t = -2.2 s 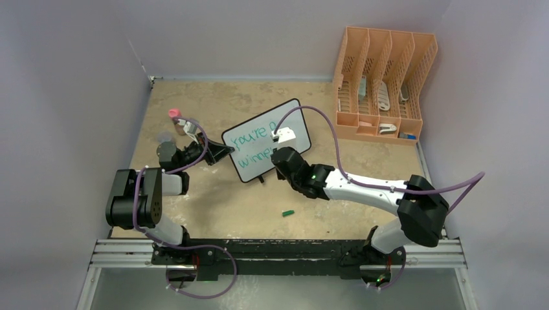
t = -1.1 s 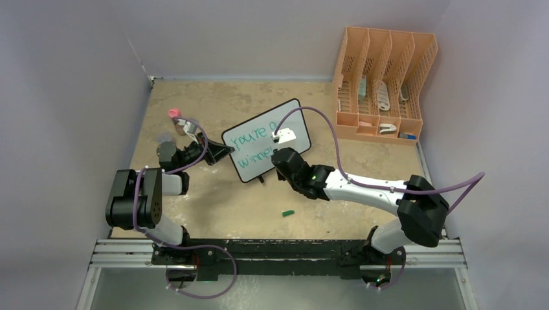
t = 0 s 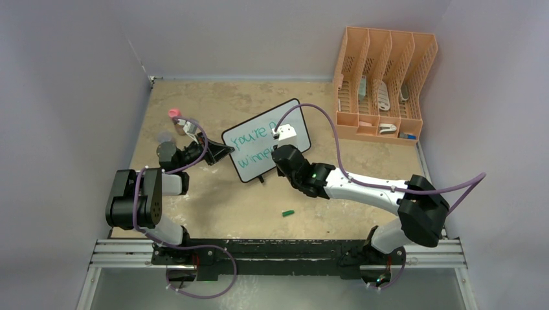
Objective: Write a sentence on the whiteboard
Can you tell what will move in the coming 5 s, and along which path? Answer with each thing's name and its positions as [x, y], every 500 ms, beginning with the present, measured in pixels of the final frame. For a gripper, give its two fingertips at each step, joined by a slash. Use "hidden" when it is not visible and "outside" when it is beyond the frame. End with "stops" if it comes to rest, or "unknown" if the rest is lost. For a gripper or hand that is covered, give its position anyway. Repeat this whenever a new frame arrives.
green-ink marker: [276, 152] [277, 151] [279, 150] [288, 146] stops
robot's right gripper: [280, 158]/[282, 157] [280, 158]/[282, 157] [281, 157]/[283, 156] [289, 151]/[291, 151] [289, 152]/[291, 151] [288, 153]/[290, 152] [287, 153]/[289, 153] [288, 157]/[290, 156] [289, 161]/[292, 160] [290, 158]/[292, 157] [289, 155]/[291, 155]

